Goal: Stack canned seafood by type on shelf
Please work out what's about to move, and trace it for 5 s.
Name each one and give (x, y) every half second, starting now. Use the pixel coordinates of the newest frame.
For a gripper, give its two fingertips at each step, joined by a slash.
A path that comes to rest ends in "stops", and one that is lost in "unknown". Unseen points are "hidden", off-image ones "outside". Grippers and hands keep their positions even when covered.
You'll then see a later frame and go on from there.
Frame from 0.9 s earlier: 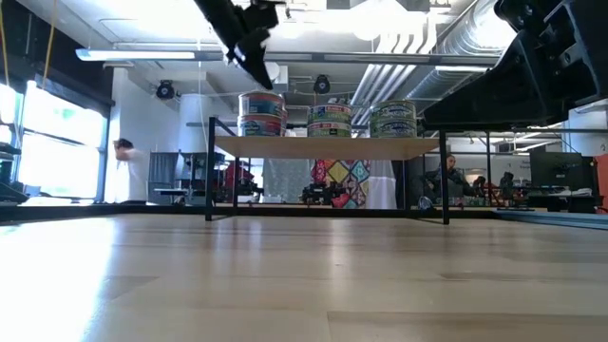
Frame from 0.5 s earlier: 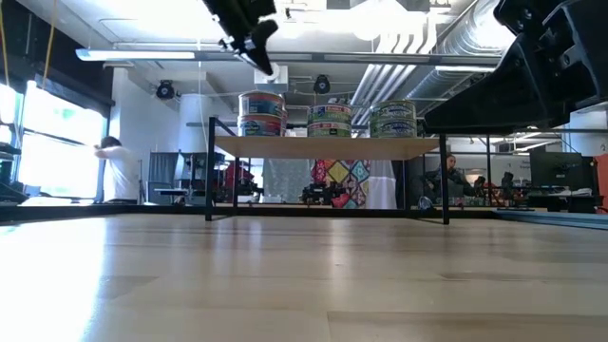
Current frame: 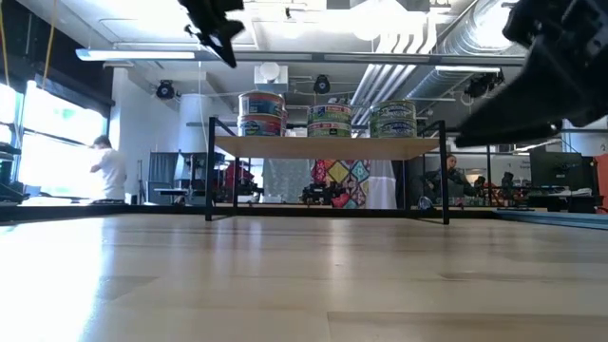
robot's left gripper: (235, 69)/(235, 69) (209, 46)/(209, 46) (187, 54)/(187, 54) (178, 59)/(178, 59) (166, 78)/(166, 78) (156, 82)/(156, 82) (155, 88)/(155, 88) stops
robot's right gripper: (455, 129)/(451, 141) (452, 131)/(448, 137) (465, 88)/(459, 94) (498, 81)/(490, 87) (535, 73)/(523, 80) (534, 62)/(522, 69) (517, 85)/(507, 90) (496, 100)/(490, 105) (479, 92)/(475, 95) (473, 101)/(469, 104) (473, 103)/(469, 106)

